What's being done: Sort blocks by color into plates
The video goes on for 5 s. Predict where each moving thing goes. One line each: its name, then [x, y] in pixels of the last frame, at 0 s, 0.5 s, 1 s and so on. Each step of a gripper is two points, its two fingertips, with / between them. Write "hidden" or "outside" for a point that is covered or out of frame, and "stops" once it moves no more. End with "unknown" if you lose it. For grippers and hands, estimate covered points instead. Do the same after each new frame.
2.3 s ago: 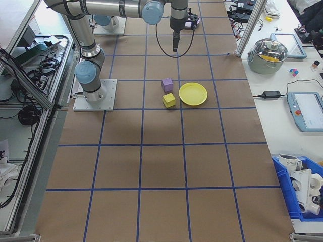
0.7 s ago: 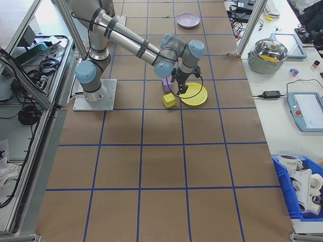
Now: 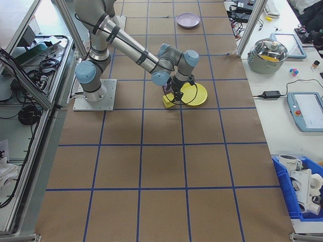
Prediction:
yellow block: [169, 100] [169, 100] [169, 100] [173, 97] [185, 90] [191, 89] [193, 90] stops
right gripper: [175, 102]/[173, 94] [174, 102]/[172, 95] [173, 102]/[171, 96] [177, 100]/[175, 94] [188, 94]/[186, 88] [194, 93]/[192, 88] [194, 91]/[192, 85] [193, 88]/[191, 82] [188, 87]/[186, 80] [180, 88]/[178, 81] [172, 88]/[170, 82]

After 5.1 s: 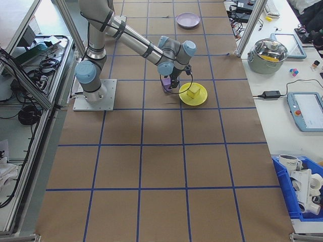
purple block: [167, 85] [169, 75] [171, 65] [172, 55] [169, 48] [166, 41] [167, 41] stops
right gripper: [171, 88]/[169, 82] [172, 77]/[170, 72] [173, 67]/[172, 62] [173, 58]/[172, 53] [169, 50]/[169, 46] [166, 43]/[166, 39] [173, 47]/[171, 41] [179, 51]/[175, 44] [183, 53]/[178, 45] [183, 51]/[178, 43] [184, 50]/[178, 41]

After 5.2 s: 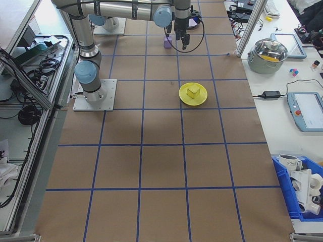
left gripper: [168, 37]/[168, 32] [169, 41]/[168, 36] [169, 43]/[168, 38] [169, 42]/[168, 38] [172, 33]/[172, 29] [179, 24]/[178, 20] [184, 21]/[183, 17] [189, 18]/[188, 14] [188, 17]/[187, 13] [188, 16]/[187, 11] outside

